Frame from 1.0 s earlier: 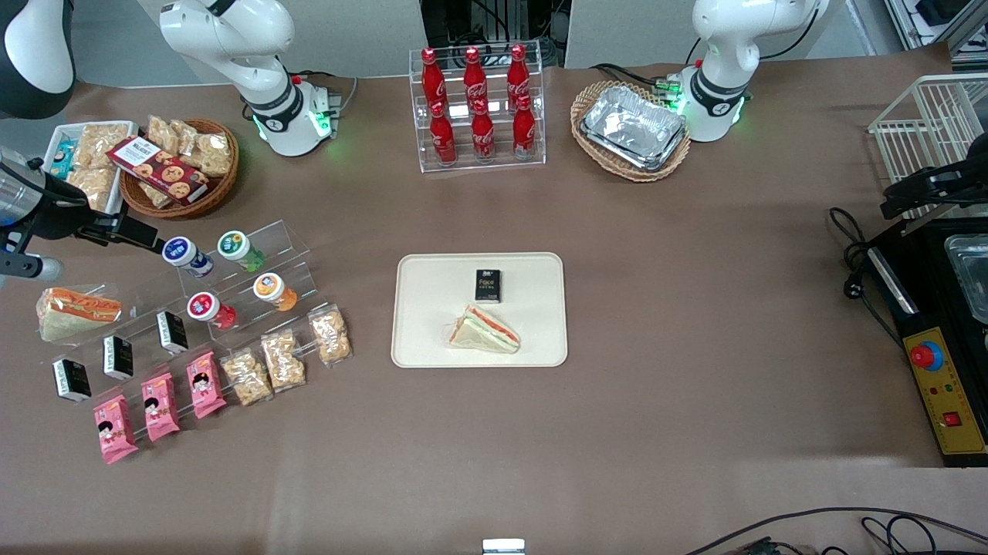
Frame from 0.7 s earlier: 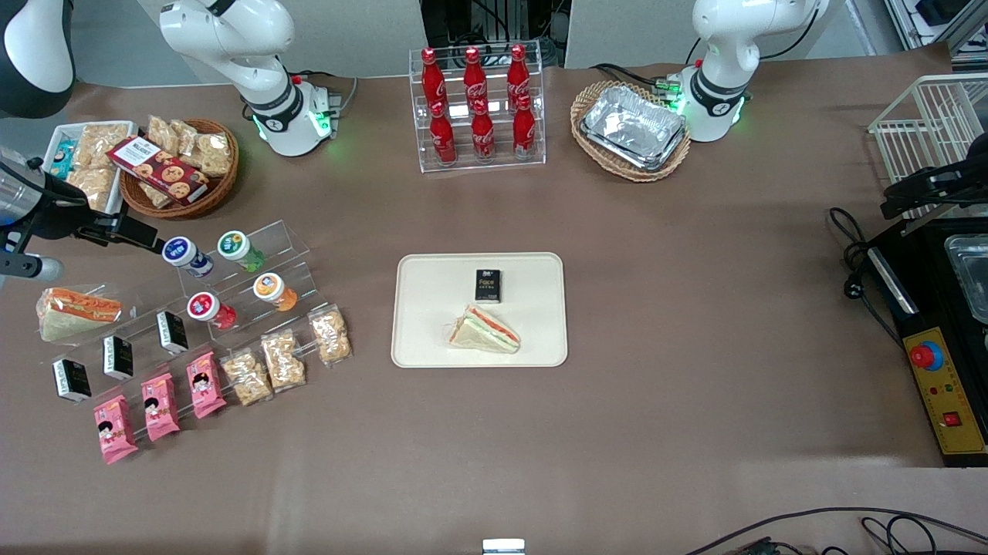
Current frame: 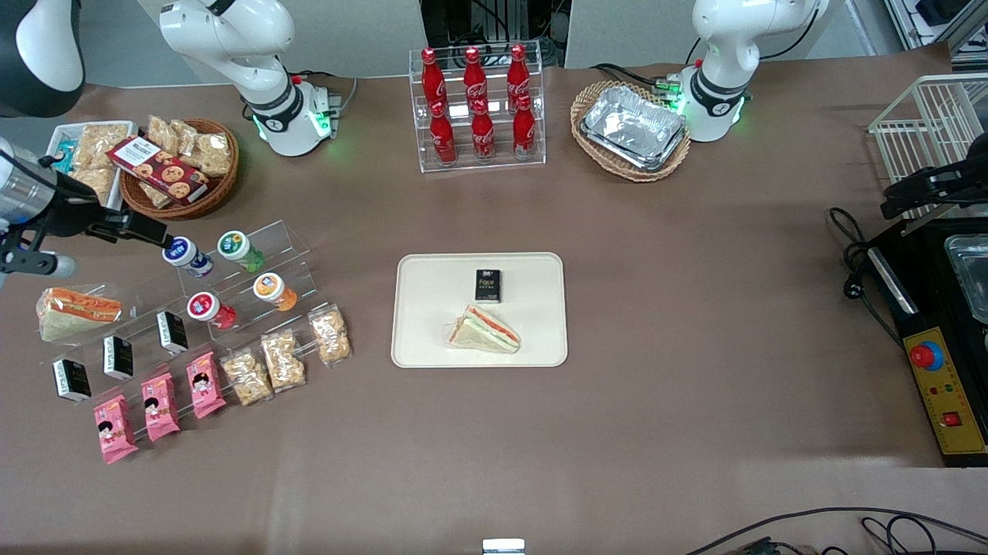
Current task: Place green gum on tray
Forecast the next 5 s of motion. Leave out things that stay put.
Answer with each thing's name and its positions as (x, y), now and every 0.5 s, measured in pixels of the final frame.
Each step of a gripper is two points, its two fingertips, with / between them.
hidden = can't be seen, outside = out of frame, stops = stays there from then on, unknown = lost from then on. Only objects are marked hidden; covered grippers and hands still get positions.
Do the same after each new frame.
green gum bottle: (241, 250) (241, 250) (241, 250) (241, 250) (241, 250) (242, 251) (234, 243) (253, 220) (305, 216) (346, 239) (388, 262)
gripper: (120, 238)/(170, 243) (140, 216)/(190, 214) (184, 218)/(230, 214) (208, 232)/(252, 229) (214, 244)/(258, 241) (224, 249)/(255, 246) (223, 248)/(251, 246) (223, 209)/(252, 210) (309, 207)/(337, 212) (356, 242)/(381, 249) (379, 257)/(402, 265)

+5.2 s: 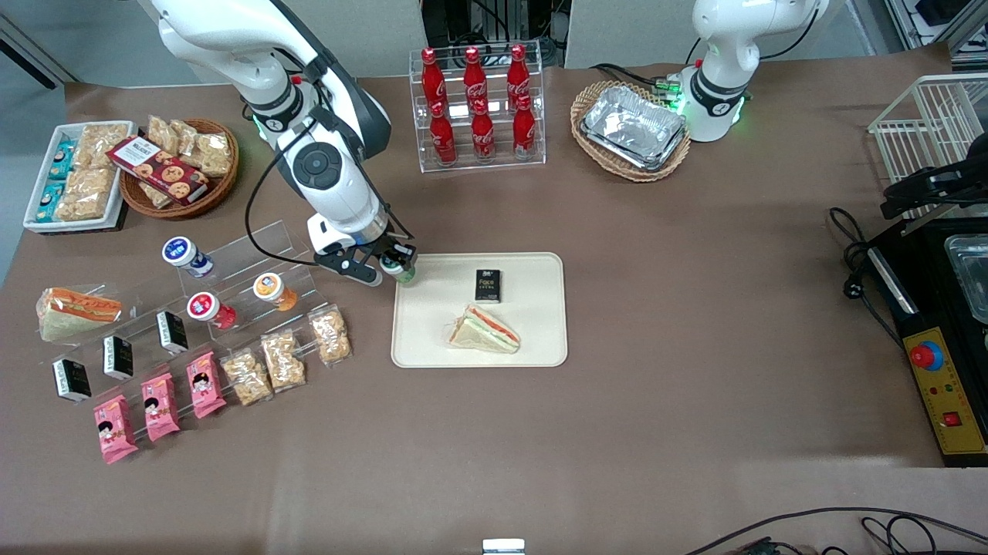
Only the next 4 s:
green gum bottle: (401, 270) (408, 273) (419, 276) stops
gripper: (386, 259)/(409, 267) (395, 266)/(417, 275) (407, 267)/(429, 276) (408, 263)/(436, 275) (398, 269)/(432, 286) (349, 272)/(388, 291) (283, 273)/(325, 288) (172, 262)/(217, 269) (88, 247)/(134, 251)

